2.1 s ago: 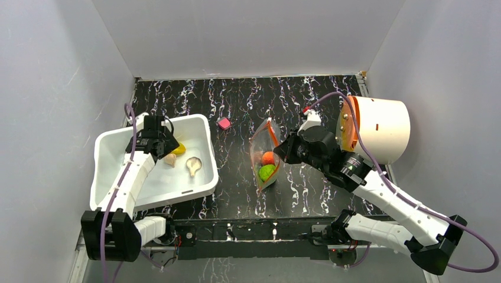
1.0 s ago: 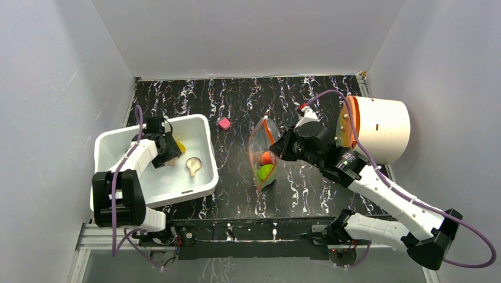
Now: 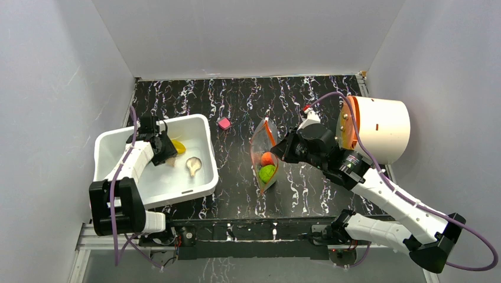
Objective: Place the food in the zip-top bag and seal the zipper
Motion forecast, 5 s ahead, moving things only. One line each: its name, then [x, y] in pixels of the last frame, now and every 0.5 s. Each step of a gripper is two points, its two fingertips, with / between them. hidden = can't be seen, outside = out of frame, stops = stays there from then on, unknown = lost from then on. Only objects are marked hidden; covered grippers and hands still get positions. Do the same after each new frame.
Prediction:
clear zip-top bag with orange zipper: [265, 154] [267, 151] [274, 151] [273, 152] [264, 154] [259, 154] [253, 155] stops
beige garlic bulb: [170, 160] [173, 154] [181, 149] [192, 148] [210, 145] [230, 142] [237, 142] [236, 143] [246, 153] [256, 164] [256, 166]
orange-red peach: [268, 159] [269, 159] [281, 161] [286, 162] [280, 162] [274, 162] [269, 164] stops
round green fruit: [267, 173] [268, 172] [279, 173] [284, 175] [279, 175] [272, 176] [266, 178] stops
robot's left gripper: [165, 161]/[173, 156] [167, 151]/[175, 147] [180, 150]/[187, 146] [187, 146]/[194, 142] [210, 145]/[216, 142] [231, 140]/[236, 137] [234, 142]/[239, 139] [233, 144]/[238, 141] [233, 146]/[240, 142] [229, 147]/[239, 141] [210, 146]/[225, 140]
robot's right gripper: [272, 150]/[272, 150] [268, 147]/[268, 147] [286, 138]/[286, 138] [265, 143]/[265, 143] [256, 144]/[256, 144] [252, 144]/[252, 144] [249, 146]/[249, 146] [248, 149]/[248, 149] [247, 149]/[247, 149] [248, 149]/[248, 149] [253, 149]/[253, 149]

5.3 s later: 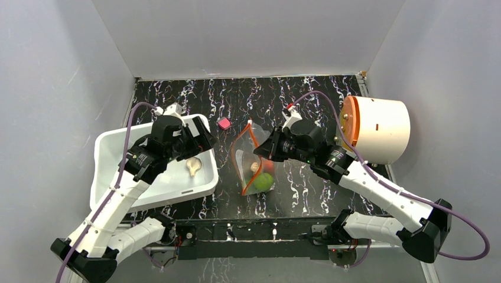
robot's left gripper: [197, 148]/[216, 140] [171, 152]/[193, 141] [167, 156]/[187, 143] [163, 156]/[175, 141] [165, 160]/[173, 145] [169, 158]/[175, 143] [170, 158]/[176, 144] [170, 160]/[177, 146] [170, 158]/[178, 143] [171, 155]/[178, 142] [168, 155]/[174, 145]

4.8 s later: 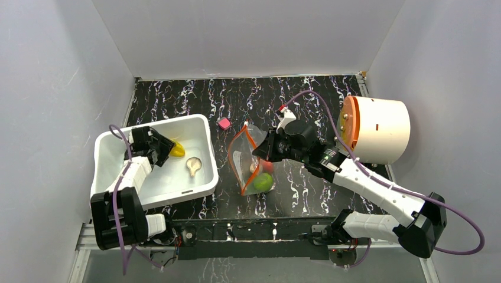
yellow star fruit: [174, 149] [174, 149] [173, 150] [172, 151] [170, 153] [169, 154] [168, 146] [180, 138] [203, 137] [221, 140] [237, 148]
robot's left gripper: [168, 155]/[174, 145] [166, 155]/[174, 142] [169, 159]/[177, 146] [170, 155]/[176, 146] [168, 156]/[173, 149] [166, 159]/[171, 152] [165, 150]/[172, 143] [181, 140]/[187, 135] [206, 139]/[211, 136] [223, 144]/[227, 142] [238, 152]/[242, 151]

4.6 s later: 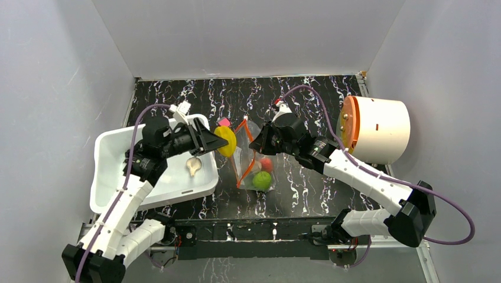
yellow star fruit: [225, 141] [241, 150] [241, 153] [241, 154] [245, 162] [247, 167] [246, 168] [247, 168] [250, 169] [264, 168] [269, 168]
round green fruit: [261, 181] [261, 181] [261, 180] [261, 180] [260, 180] [259, 180] [257, 180] [254, 181] [249, 183] [265, 179] [273, 178]
robot's left gripper: [223, 144]/[227, 142] [238, 152]/[242, 151] [236, 156]/[242, 154] [236, 152]/[244, 150] [229, 149]/[241, 145] [222, 150]/[234, 148] [229, 150]/[230, 150] [238, 148]/[238, 148] [238, 148]/[238, 148] [215, 145]/[231, 141] [180, 147]/[204, 141]
robot's right gripper: [250, 145]/[250, 145] [250, 144]/[250, 144] [249, 144]/[249, 144] [246, 146]/[246, 146] [246, 146]/[246, 146] [249, 144]/[249, 144] [250, 145]/[250, 145] [257, 145]/[257, 145] [261, 144]/[261, 144] [265, 141]/[265, 141] [265, 145]/[265, 145]

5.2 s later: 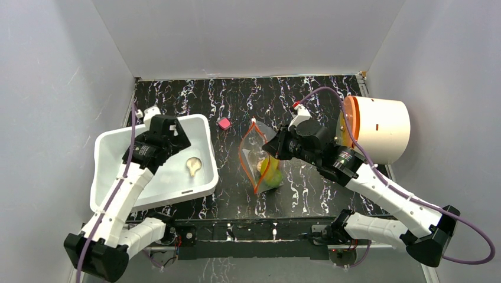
bunch of dark grapes: hidden [144, 153] [146, 153] [147, 152] [147, 152] [147, 152] [147, 153] [147, 154] [146, 154] [147, 155] [158, 152]
round green fruit: [273, 178] [269, 180] [265, 181] stops
robot's left gripper: [163, 150]/[183, 141] [147, 163]/[160, 148] [138, 162]/[145, 149] [135, 161]/[141, 149] [133, 166]/[137, 155] [134, 167]/[137, 156] [136, 164]/[138, 155] [137, 160]/[137, 160] [133, 156]/[133, 156] [142, 157]/[142, 157] [153, 152]/[153, 152]

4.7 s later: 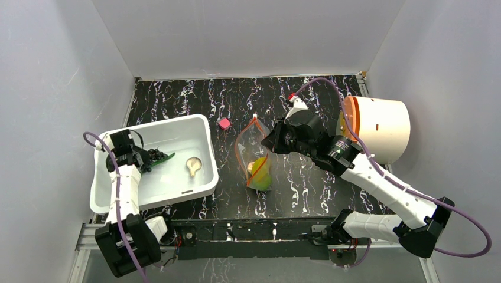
clear zip-top bag with orange zipper: [254, 154] [255, 156] [254, 157] [252, 157] [250, 156] [248, 153] [240, 149] [234, 147] stops
yellow star fruit: [260, 169] [260, 170] [259, 171] [257, 170] [254, 169] [253, 166] [245, 163] [236, 161] stops
bunch of dark grapes: [153, 156] [162, 149] [168, 144] [176, 137] [185, 129] [201, 120] [207, 119] [210, 119] [217, 128] [224, 140] [224, 147]
orange-red peach: [265, 168] [265, 168] [264, 168] [264, 167] [263, 165] [263, 163] [255, 159] [245, 157] stops
round green fruit: [262, 181] [261, 182] [261, 182] [261, 182] [261, 181] [259, 180] [251, 176] [241, 173] stops
robot's left gripper: [145, 158]/[145, 158] [155, 147]/[155, 147] [164, 138]/[164, 138] [167, 128]/[167, 128] [179, 120]/[179, 120] [195, 111]/[195, 111] [201, 110]/[201, 110] [205, 110]/[205, 110] [216, 118]/[216, 118] [219, 135]/[219, 135] [220, 139]/[220, 138]
robot's right gripper: [263, 142]/[263, 142] [262, 144]/[262, 144] [261, 146]/[261, 146] [258, 148]/[258, 148] [254, 145]/[254, 145] [249, 137]/[249, 137] [240, 134]/[240, 134] [237, 132]/[237, 132] [235, 131]/[235, 131] stops

